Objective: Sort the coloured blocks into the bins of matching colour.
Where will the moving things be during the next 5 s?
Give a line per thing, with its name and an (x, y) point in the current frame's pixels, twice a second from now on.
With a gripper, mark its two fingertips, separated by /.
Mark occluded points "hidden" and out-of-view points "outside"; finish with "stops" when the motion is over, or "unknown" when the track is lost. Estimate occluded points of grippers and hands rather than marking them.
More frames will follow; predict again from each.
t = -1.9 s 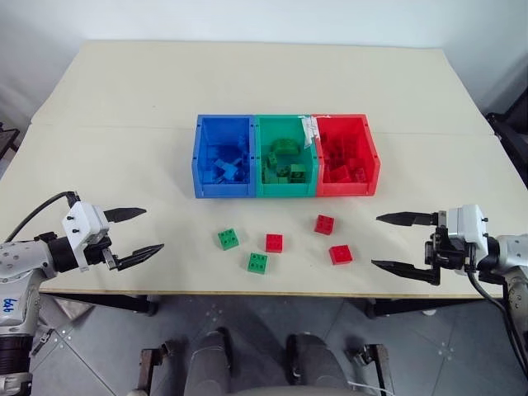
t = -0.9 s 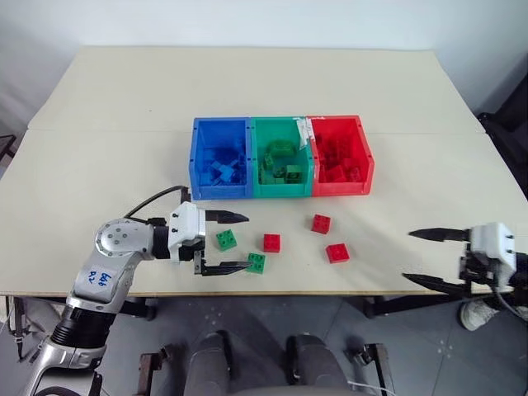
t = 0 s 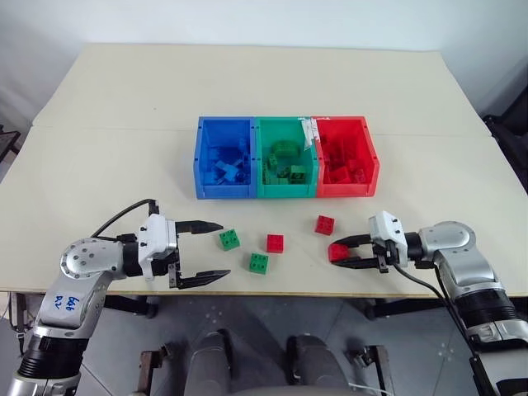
red block: (338, 252) (353, 144) (343, 148) (332, 152) (326, 154) stops
red block: (325, 225) (325, 225) (322, 224) (319, 223) (318, 223) (312, 221) (308, 220) (313, 206) (341, 137) (348, 157) (348, 163)
left gripper: (224, 228)/(231, 271) (201, 204)/(221, 240) (215, 207)/(230, 245) (229, 211)/(239, 250) (207, 210)/(219, 248) (185, 216)/(204, 253) (203, 215)/(219, 255) (212, 213)/(227, 255) (228, 193)/(248, 232) (189, 205)/(210, 240) (166, 220)/(185, 256)
right gripper: (333, 243)/(331, 262) (361, 134)/(341, 148) (379, 171)/(360, 193) (396, 207)/(380, 238) (368, 221)/(358, 257) (324, 215)/(312, 246) (313, 207)/(302, 238) (314, 198)/(305, 215) (348, 131)/(328, 143) (355, 166)/(340, 198) (362, 214)/(356, 255)

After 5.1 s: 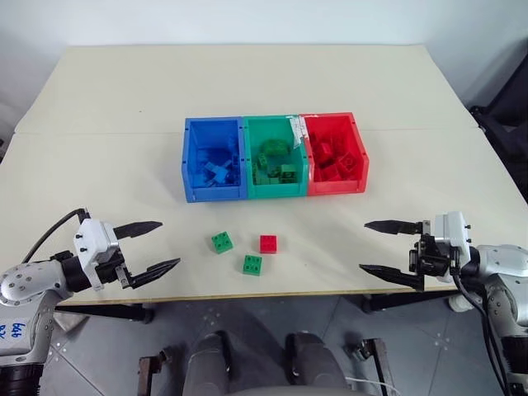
red block: (323, 152) (329, 153) (331, 153) (333, 154) (335, 155) (338, 155) (341, 156) (343, 156) (343, 156) (335, 154) (333, 154)
red block: (347, 163) (354, 164) (356, 164) (357, 165) (359, 166) (362, 167) (365, 168) (367, 169) (367, 169) (359, 167) (357, 166)
red block: (268, 244) (271, 243) (274, 243) (275, 243) (280, 227) (290, 190) (299, 153) (331, 146) (340, 170) (336, 176) (334, 175)
green block: (252, 265) (256, 264) (257, 264) (252, 259) (249, 254) (252, 253) (254, 253) (255, 253) (255, 254) (249, 254) (248, 254)
green block: (222, 243) (226, 241) (228, 241) (229, 240) (232, 240) (234, 239) (237, 239) (238, 238) hidden (231, 240) (230, 241)
left gripper: (163, 224)/(181, 259) (224, 219)/(235, 260) (276, 219)/(285, 255) (276, 229)/(282, 256) (281, 218)/(286, 236) (290, 182)/(299, 199) (298, 145)/(312, 162) (334, 129)/(350, 150) (337, 144)/(355, 171) (241, 160)/(255, 199) (178, 208)/(194, 246)
right gripper: (364, 224)/(359, 266) (366, 224)/(361, 266) (379, 239)/(367, 280) (375, 236)/(362, 277) (377, 228)/(360, 267) (384, 212)/(362, 246) (391, 196)/(363, 226) (409, 197)/(376, 223) (412, 204)/(378, 230) (379, 197)/(356, 233) (348, 212)/(341, 255)

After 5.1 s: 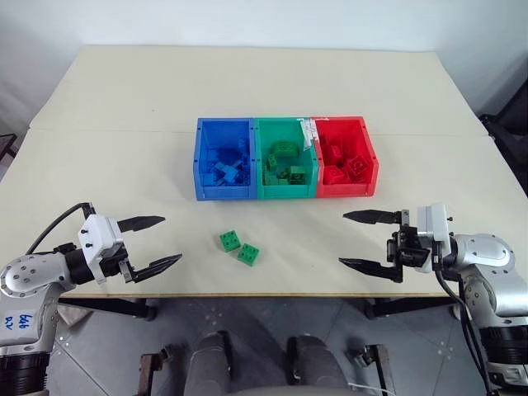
green block: (248, 254) (248, 254) (252, 250) (273, 220) (281, 171) (277, 168) (276, 169) (276, 169) (277, 169) (280, 170) (282, 171)
green block: (230, 241) (230, 241) hidden (233, 240) (233, 241) (229, 241) (228, 241) (228, 241) (230, 237) (242, 209) (281, 151)
left gripper: (165, 218)/(182, 255) (248, 230)/(248, 270) (265, 242)/(261, 268) (282, 206)/(286, 229) (294, 144)/(309, 171) (216, 173)/(233, 210) (164, 219)/(180, 255) (205, 224)/(220, 257) (236, 225)/(246, 249) (248, 199)/(258, 215) (284, 137)/(298, 157)
right gripper: (342, 215)/(338, 259) (368, 236)/(362, 281) (381, 245)/(372, 289) (385, 229)/(369, 269) (409, 204)/(378, 236) (370, 205)/(350, 242) (339, 218)/(333, 261) (348, 230)/(344, 273) (353, 237)/(349, 279) (363, 228)/(351, 267) (396, 206)/(366, 234)

